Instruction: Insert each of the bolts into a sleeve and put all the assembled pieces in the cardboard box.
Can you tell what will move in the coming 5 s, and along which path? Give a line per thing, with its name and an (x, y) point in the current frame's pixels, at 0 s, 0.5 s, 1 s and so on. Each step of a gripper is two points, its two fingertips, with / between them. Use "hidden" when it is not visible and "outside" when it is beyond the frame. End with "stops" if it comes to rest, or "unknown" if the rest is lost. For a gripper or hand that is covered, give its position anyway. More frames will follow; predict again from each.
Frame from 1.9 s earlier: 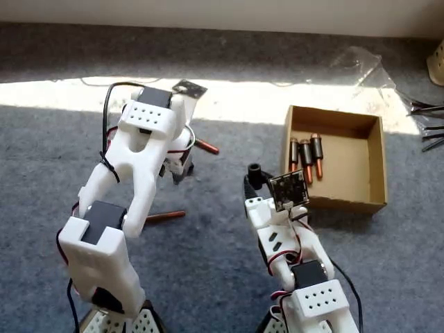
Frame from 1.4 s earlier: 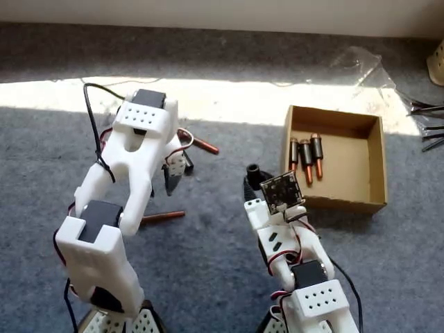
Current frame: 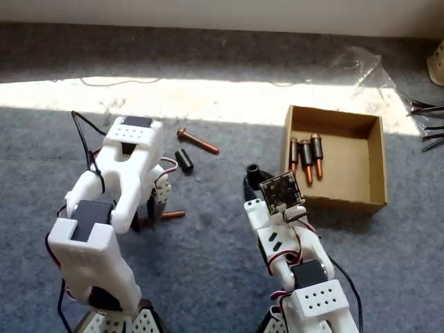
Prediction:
copper-colored bolt: (162, 218) (163, 205) (164, 192) (166, 190) (166, 189) (166, 191) (164, 193) (161, 188) (161, 179) (162, 168) (166, 146)
left gripper: (137, 232)/(154, 230) (139, 219)/(154, 216) (140, 206)/(153, 201) (141, 192)/(153, 189) (143, 191)/(157, 189) (145, 189)/(160, 187) (146, 189)/(159, 186) (151, 180)/(161, 178) (156, 167)/(166, 167) (161, 154)/(171, 156) (167, 133)/(177, 137)
right gripper: (246, 178)/(261, 173) (246, 178)/(261, 173) (246, 178)/(261, 173) (246, 178)/(261, 173) (246, 178)/(261, 173) (246, 178)/(261, 173) (246, 178)/(261, 173) (246, 178)/(261, 173) (246, 178)/(261, 173) (245, 179)/(260, 174) (238, 181)/(252, 175)

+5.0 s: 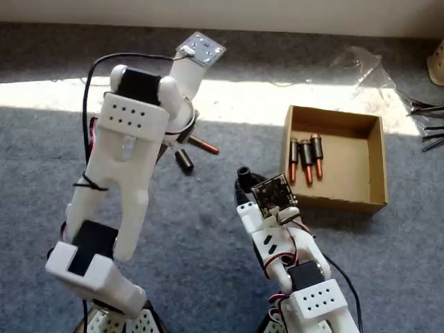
copper-colored bolt: (166, 144) (153, 147) hidden (153, 144) (151, 143) (147, 140) (153, 138) (174, 138) (195, 137) (200, 137) (195, 138)
black sleeve: (245, 179) (236, 182) (225, 188) (216, 181) (213, 175) (211, 177) (210, 179) stops
left gripper: (167, 132)/(177, 136) (152, 137)/(163, 141) (153, 144)/(165, 147) (150, 141)/(164, 144) (143, 134)/(159, 136) (138, 132)/(156, 132) (144, 130)/(162, 130) (166, 129)/(184, 129) (188, 127)/(206, 129) (192, 128)/(210, 129) (186, 129)/(205, 130)
right gripper: (237, 181)/(252, 175) (229, 185)/(243, 178) (217, 191)/(231, 183) (208, 181)/(222, 174) (204, 174)/(220, 168) (202, 177)/(218, 171) (201, 179)/(217, 172) stops

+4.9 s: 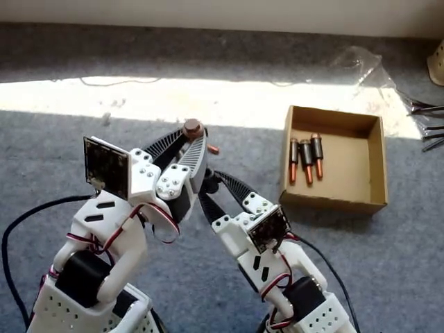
copper-colored bolt: (195, 137) (195, 140) (196, 142) (203, 156) (201, 172) (206, 181) (211, 182) (226, 174) (259, 169) (295, 165) (317, 160)
black sleeve: (210, 180) (210, 180) (210, 180) (211, 181) (208, 183) (209, 182) (211, 181) (226, 174) (259, 171) (295, 169) (317, 165)
left gripper: (187, 128)/(205, 130) (186, 131)/(205, 133) (187, 133)/(205, 135) (193, 148)/(210, 148) (189, 162)/(206, 163) (191, 162)/(212, 167) (163, 147)/(200, 153) (115, 142)/(147, 142) (108, 151)/(132, 148) (112, 161)/(129, 158) (115, 164)/(128, 162)
right gripper: (200, 181)/(216, 173) (200, 181)/(216, 173) (200, 181)/(216, 173) (200, 182)/(217, 173) (198, 183)/(213, 175) (199, 183)/(217, 174) (201, 181)/(218, 172) (216, 173)/(233, 165) (249, 169)/(267, 163) (286, 167)/(304, 164) (307, 163)/(326, 161)

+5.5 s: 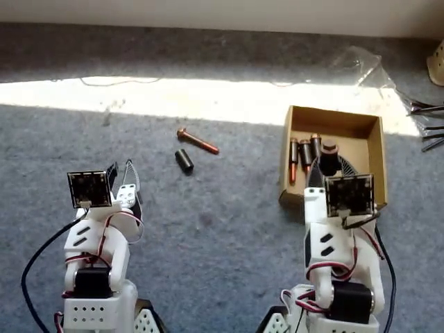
copper-colored bolt: (330, 154) (331, 154) (334, 160) (333, 165) hidden hidden (330, 163) stops
left gripper: (117, 162)/(130, 160) (117, 164)/(130, 162) (117, 164)/(130, 162) (117, 164)/(130, 162) (115, 164)/(128, 162) (109, 167)/(122, 164) (101, 173)/(113, 170) (91, 178)/(104, 175) (84, 182)/(97, 178) stops
right gripper: (318, 158)/(338, 156) (321, 151)/(339, 150) (327, 151)/(342, 152) (329, 154)/(344, 156) (326, 147)/(343, 148) (291, 136)/(309, 132) (239, 139)/(256, 132) (202, 147)/(219, 139) (178, 156)/(195, 147) (176, 163)/(194, 154) (177, 165)/(194, 156)

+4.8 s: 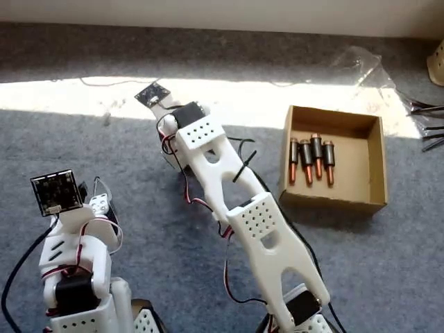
black sleeve: hidden hidden hidden hidden hidden hidden (246, 41) (269, 46) (281, 71) (285, 114) (289, 157)
left gripper: (84, 181)/(97, 177) (84, 181)/(97, 177) (84, 181)/(97, 176) (84, 180)/(97, 176) (84, 180)/(97, 176) (84, 180)/(97, 176) (84, 180)/(97, 176) (84, 180)/(97, 176) (85, 179)/(98, 175) (89, 176)/(102, 171) (92, 172)/(105, 168)
right gripper: (177, 166)/(194, 157) (177, 164)/(193, 156) (177, 163)/(191, 155) (179, 155)/(192, 148) (187, 121)/(201, 114) (203, 83)/(218, 75) (234, 43)/(255, 35) (254, 46)/(280, 37) (266, 71)/(293, 60) (271, 114)/(297, 104) (276, 156)/(300, 148)

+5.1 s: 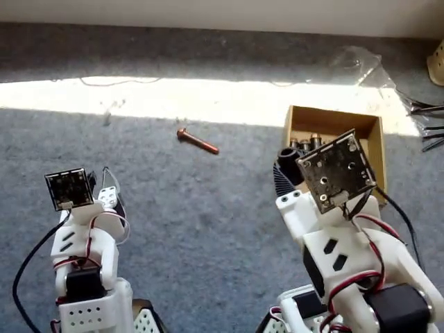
black sleeve: (290, 165) (282, 171) (274, 177) (283, 179) (293, 182) (285, 183) (270, 182) (256, 180) (251, 178) stops
left gripper: (93, 171)/(105, 167) (92, 168)/(105, 163) (91, 164)/(104, 160) (91, 162)/(103, 158) (95, 161)/(108, 158) (113, 159)/(126, 157) (139, 154)/(152, 155) (160, 149)/(174, 152) (162, 140)/(176, 144) (176, 125)/(189, 126) (176, 135)/(192, 137)
right gripper: (277, 164)/(300, 157) (269, 170)/(291, 163) (262, 175)/(282, 170) (271, 175)/(291, 171) (282, 177)/(303, 174) (275, 179)/(295, 176) (260, 177)/(279, 175) (247, 176)/(265, 173) (241, 173)/(259, 169) stops

